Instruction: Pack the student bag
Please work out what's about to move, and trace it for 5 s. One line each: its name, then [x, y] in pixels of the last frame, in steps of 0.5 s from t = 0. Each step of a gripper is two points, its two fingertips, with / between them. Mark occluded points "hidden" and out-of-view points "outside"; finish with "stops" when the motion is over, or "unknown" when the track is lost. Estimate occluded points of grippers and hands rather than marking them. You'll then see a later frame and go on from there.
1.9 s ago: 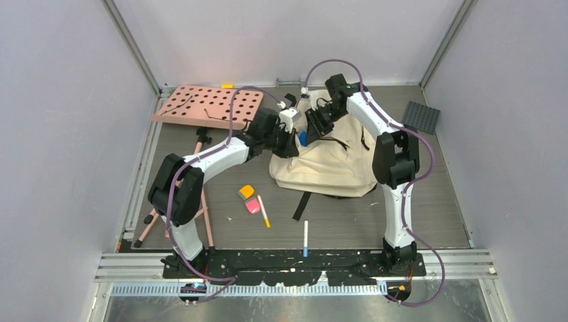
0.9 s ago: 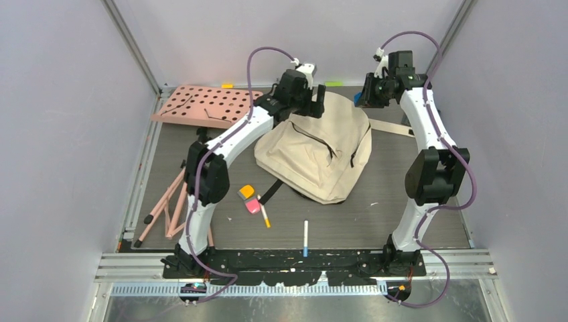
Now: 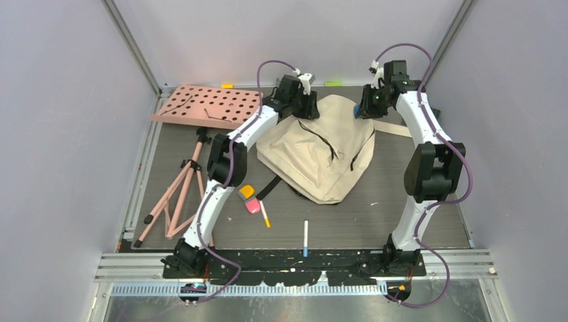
cream backpack: [319, 150] [337, 170] [341, 174] stops
blue eraser: [358, 111] [363, 119] [365, 138] [367, 144] [368, 148] [363, 149] [354, 150] [344, 155] [335, 160] [332, 161] [330, 162]
robot's left gripper: [313, 115]/[321, 117] [349, 129]/[355, 131] [326, 119]/[343, 122] [325, 151]/[346, 152] [320, 160]/[334, 162] [321, 162]/[332, 166] [325, 164]/[326, 164] [322, 163]/[323, 164] stops
robot's right gripper: [358, 117]/[362, 117] [366, 120]/[371, 120] [361, 151]/[366, 152] [366, 154]/[371, 155] [365, 157]/[370, 158] [360, 157]/[365, 158] [353, 156]/[357, 157] [337, 164]/[341, 165] [333, 168]/[337, 169] [326, 166]/[332, 167] [334, 163]/[338, 163]

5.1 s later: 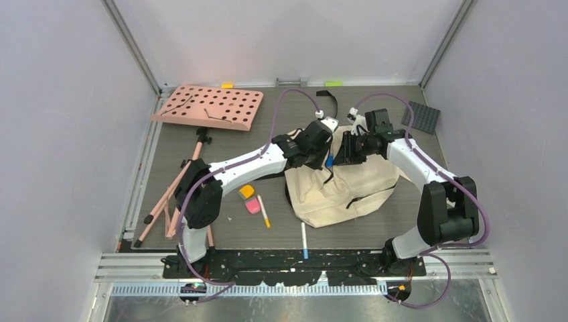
orange eraser: [247, 191] [247, 191] [247, 191] [247, 191] [247, 191] [248, 191] hidden hidden hidden hidden [342, 147]
robot's left gripper: [319, 161]/[319, 161] [319, 161]/[319, 161] [306, 154]/[320, 161] [248, 165]/[273, 167] [234, 192]/[258, 183] [240, 193]/[253, 187] [244, 181]/[257, 176] [303, 141]/[316, 148] [320, 143]/[331, 153] [323, 144]/[333, 154] [300, 144]/[320, 152]
robot's right gripper: [334, 163]/[336, 163] [323, 161]/[324, 161] [328, 158]/[334, 157] [353, 147]/[367, 146] [352, 144]/[366, 144] [349, 144]/[363, 144] [346, 141]/[359, 142] [332, 127]/[343, 130] [321, 142]/[332, 148] [324, 151]/[325, 152] [343, 146]/[347, 148]

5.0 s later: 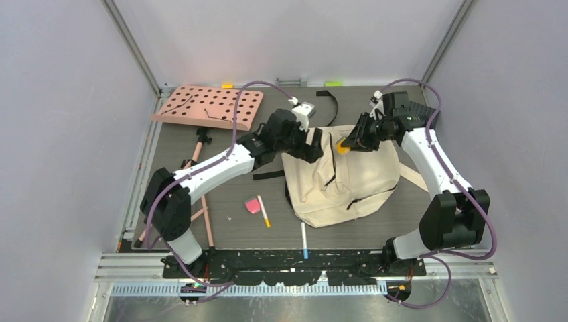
robot's left gripper: [303, 144]/[322, 152] [279, 153]/[299, 151] [276, 153]/[296, 152] [269, 162]/[289, 161] [260, 174]/[280, 175] [241, 193]/[264, 192] [240, 208]/[257, 205] [242, 208]/[260, 204] [246, 203]/[258, 201] [280, 160]/[291, 165] [309, 155]/[317, 163]
robot's right gripper: [343, 146]/[346, 148] [335, 151]/[339, 153] [331, 152]/[339, 155] [335, 152]/[339, 154] [324, 152]/[326, 152] [334, 148]/[343, 151] [342, 142]/[353, 145] [342, 142]/[353, 145] [343, 142]/[354, 145] [329, 131]/[338, 132] [315, 152]/[322, 155]

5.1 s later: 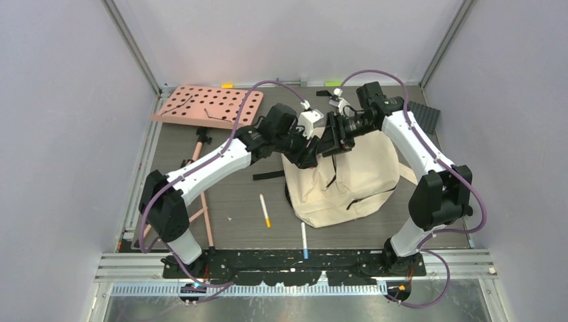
pink eraser: hidden hidden [326, 149] [348, 138] [338, 151] hidden hidden hidden hidden hidden hidden
robot's left gripper: [309, 156]/[317, 164] [311, 155]/[319, 163] [305, 145]/[323, 158] [278, 152]/[296, 148] [286, 158]/[303, 152] [286, 159]/[303, 153] [286, 159]/[303, 153] [287, 161]/[302, 156] [267, 171]/[286, 170] [257, 201]/[271, 200] [258, 205]/[266, 204]
robot's right gripper: [315, 152]/[322, 155] [310, 154]/[316, 156] [319, 147]/[323, 148] [348, 133]/[354, 135] [333, 147]/[338, 149] [338, 147]/[347, 150] [332, 150]/[334, 150] [323, 150]/[325, 151] [343, 138]/[353, 141] [349, 136]/[359, 139] [350, 137]/[360, 140]

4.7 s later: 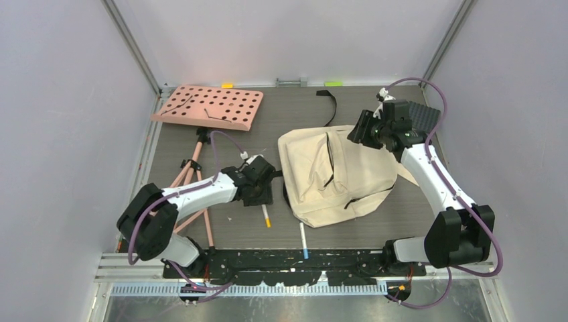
white marker with orange cap: [264, 211] [264, 211] [270, 198] [295, 179] [302, 173] [306, 168] [316, 160] [326, 155] [329, 157] [329, 161] [329, 163]
robot's left gripper: [258, 203]/[270, 202] [259, 205]/[265, 205] [267, 191]/[270, 191] [297, 166]/[300, 166] [302, 164]/[305, 165] [299, 162]/[311, 164] [284, 156]/[301, 152] [285, 164]/[302, 160] [293, 170]/[304, 167] stops
robot's right gripper: [349, 137]/[360, 140] [350, 137]/[360, 140] [345, 134]/[354, 137] [307, 152]/[314, 155] [301, 154]/[306, 156] [304, 153]/[305, 154] [349, 120]/[350, 121] [341, 134]/[343, 135] [321, 151]/[323, 152] [325, 145]/[334, 150] [336, 148]/[340, 150]

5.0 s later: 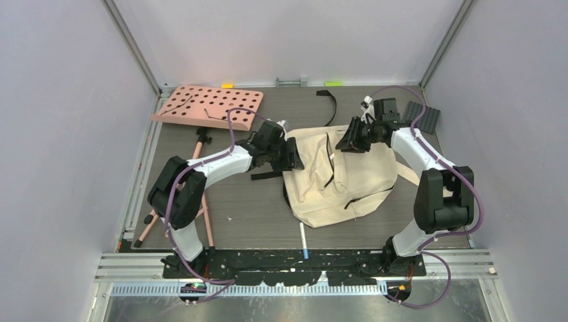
white marker with blue cap: [304, 240] [304, 240] [304, 240] [304, 240] [303, 240] [297, 239] [295, 239] [295, 239] [295, 239] [293, 239] [290, 218]
robot's left gripper: [293, 169]/[304, 167] [293, 169]/[303, 167] [291, 169]/[305, 167] [297, 182]/[313, 185] [289, 221]/[305, 223] [298, 225]/[302, 226] [300, 216]/[301, 216] [298, 212]/[303, 214] [296, 227]/[305, 231] [297, 230]/[298, 230] [291, 218]/[292, 219]
robot's right gripper: [336, 148]/[341, 150] [325, 156]/[327, 157] [321, 153]/[325, 154] [338, 138]/[348, 141] [350, 131]/[363, 135] [349, 130]/[362, 133] [350, 127]/[363, 131] [353, 128]/[366, 132] [352, 140]/[365, 144] [351, 140]/[364, 144] [351, 134]/[363, 138]

